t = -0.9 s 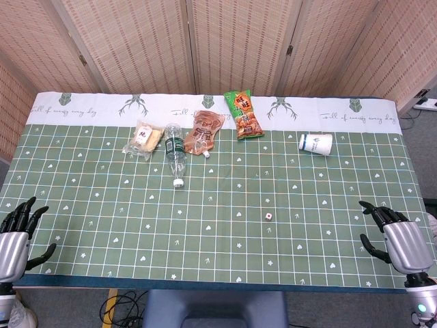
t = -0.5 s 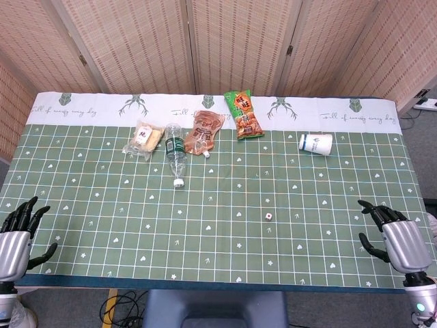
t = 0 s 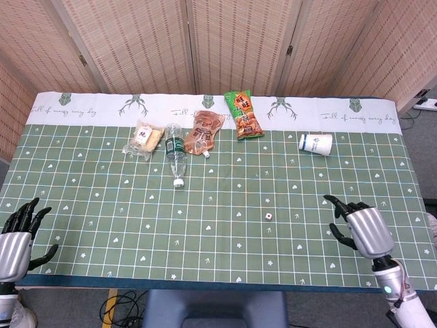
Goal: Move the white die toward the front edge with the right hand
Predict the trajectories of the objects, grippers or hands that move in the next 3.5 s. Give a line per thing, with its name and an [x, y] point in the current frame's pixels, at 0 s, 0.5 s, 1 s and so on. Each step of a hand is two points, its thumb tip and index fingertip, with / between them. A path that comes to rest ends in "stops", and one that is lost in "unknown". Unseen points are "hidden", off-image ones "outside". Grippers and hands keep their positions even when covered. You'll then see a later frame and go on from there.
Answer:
small white die: [268, 217] [268, 217] [268, 217] [267, 214] [268, 212] [276, 200] [264, 200] [245, 260]
left robot hand: [57, 245]/[51, 208] [51, 249]/[44, 212] [47, 251]/[38, 214] stops
right robot hand: [331, 224]/[324, 196] [291, 222]/[283, 204] [273, 220]/[265, 206] [269, 218]/[262, 206] [269, 215]/[266, 208] [277, 204]/[274, 196] [283, 188]/[281, 154] [319, 200]/[311, 177]

